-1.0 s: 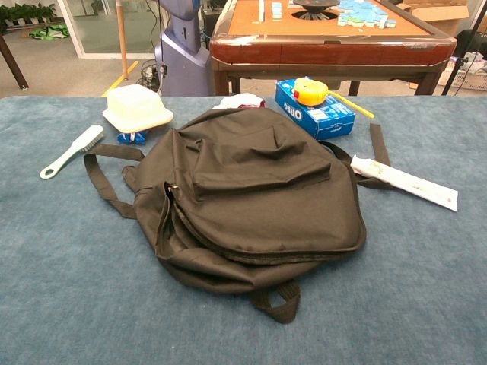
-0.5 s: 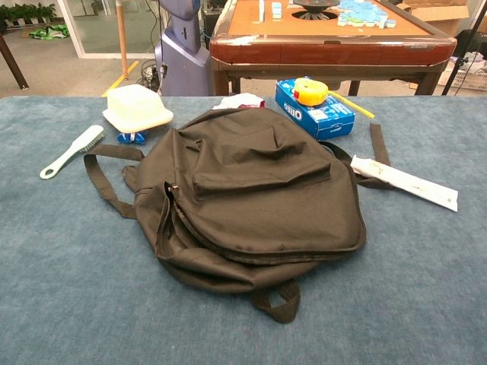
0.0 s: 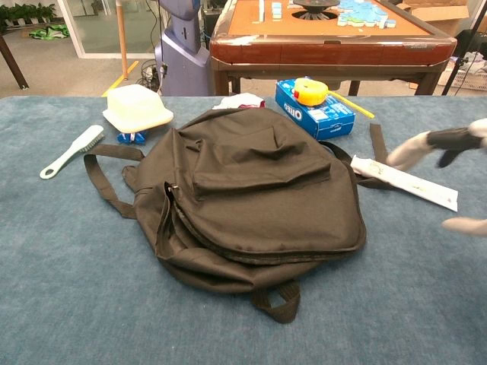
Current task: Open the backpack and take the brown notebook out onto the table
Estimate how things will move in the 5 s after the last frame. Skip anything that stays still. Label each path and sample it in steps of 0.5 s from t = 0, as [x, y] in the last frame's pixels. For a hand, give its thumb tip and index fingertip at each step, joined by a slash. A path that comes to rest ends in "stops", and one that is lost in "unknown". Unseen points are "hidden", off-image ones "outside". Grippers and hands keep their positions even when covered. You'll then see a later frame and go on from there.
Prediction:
black backpack: [245, 201] [245, 201] [245, 200] [244, 198] [243, 199] [242, 199] [242, 198] [243, 190] stops
left robot hand: outside outside outside outside outside outside outside [56, 144]/[89, 128] [150, 182]/[172, 167] [184, 212]/[217, 186] [203, 223]/[248, 193]
right robot hand: [444, 224]/[388, 161] [335, 259]/[281, 181] [292, 264]/[244, 190] [285, 247]/[244, 181] [295, 234]/[257, 178] [284, 194]/[269, 164] [270, 143]/[269, 129] [250, 97]/[254, 82] [243, 87]/[253, 76] [241, 84]/[252, 74] [238, 87]/[249, 77]

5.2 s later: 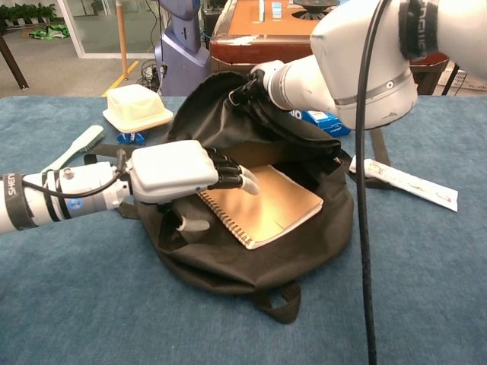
black backpack: [243, 187] [243, 188] [248, 187] [249, 185] [249, 185] [248, 191] [246, 199] stops
brown spiral notebook: [254, 198] [254, 198] [260, 198] [268, 198] [272, 180] [174, 107] [102, 70] [109, 75] [159, 138] [161, 159] [165, 213]
left robot hand: [208, 225]/[256, 193] [215, 226]/[264, 194] [231, 223]/[273, 192] [256, 226]/[263, 211] [265, 185]/[255, 174] [173, 73]/[158, 62] [100, 12]/[87, 8] [118, 25]/[104, 18] [166, 116]/[166, 101] [122, 133]/[146, 90] [48, 127]/[77, 80]
right robot hand: [237, 89]/[248, 78] [240, 92]/[251, 80] [246, 91]/[257, 79] [251, 86]/[262, 75] [253, 87]/[264, 76] [251, 98]/[259, 85] [246, 158]/[222, 124] [292, 187]/[249, 106] [399, 114]/[380, 25] outside outside

